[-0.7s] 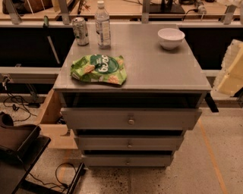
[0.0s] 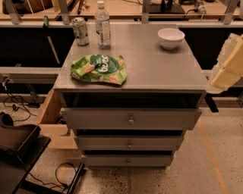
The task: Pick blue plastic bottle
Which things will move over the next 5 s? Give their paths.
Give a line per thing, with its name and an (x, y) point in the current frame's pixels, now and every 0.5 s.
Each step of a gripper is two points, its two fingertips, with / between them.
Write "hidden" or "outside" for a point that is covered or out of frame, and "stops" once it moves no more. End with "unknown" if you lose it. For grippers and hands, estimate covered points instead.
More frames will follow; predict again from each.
robot gripper: (211, 91)/(210, 78) (179, 62)/(178, 53) (147, 33)/(146, 27) (131, 18)/(130, 14) (123, 16)/(123, 12) (109, 15)/(110, 10) (95, 15)/(96, 9) (88, 15)/(91, 9) (89, 17)/(92, 11) (91, 20)/(93, 14) (90, 22)/(94, 16)

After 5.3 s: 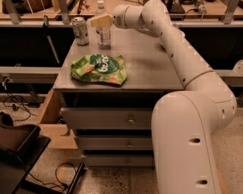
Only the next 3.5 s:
clear plastic water bottle: (103, 27) (101, 27) (96, 27) (93, 28) (92, 27) (94, 23) (98, 14) (102, 5)
robot gripper: (88, 23)/(93, 17) (85, 26)/(93, 19) (81, 27)/(93, 20) (81, 28)/(92, 21) (81, 27)/(91, 22) (80, 27)/(90, 22) outside outside

